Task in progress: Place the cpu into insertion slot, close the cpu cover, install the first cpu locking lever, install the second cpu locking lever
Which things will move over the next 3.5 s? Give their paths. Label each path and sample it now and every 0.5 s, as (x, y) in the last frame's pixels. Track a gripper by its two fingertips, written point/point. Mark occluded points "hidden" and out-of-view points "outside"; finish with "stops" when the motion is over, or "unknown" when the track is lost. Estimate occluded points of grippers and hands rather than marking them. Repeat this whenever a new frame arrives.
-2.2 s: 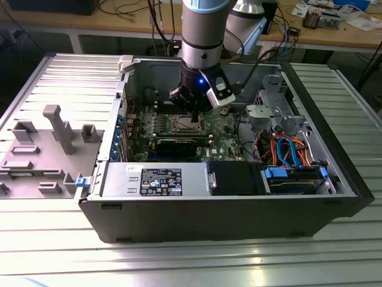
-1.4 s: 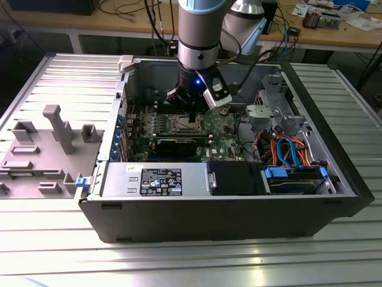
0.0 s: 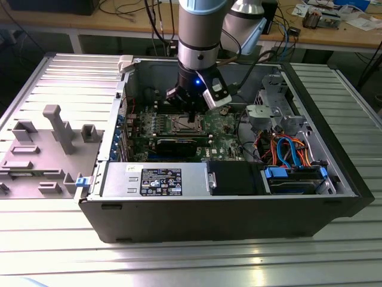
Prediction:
gripper: (192, 120)/(191, 120) (191, 120)/(191, 120) (190, 120)/(190, 120) (190, 122)/(190, 122) (188, 123)/(188, 123) (185, 124)/(185, 124) (181, 125)/(181, 125) (180, 125)/(180, 125)

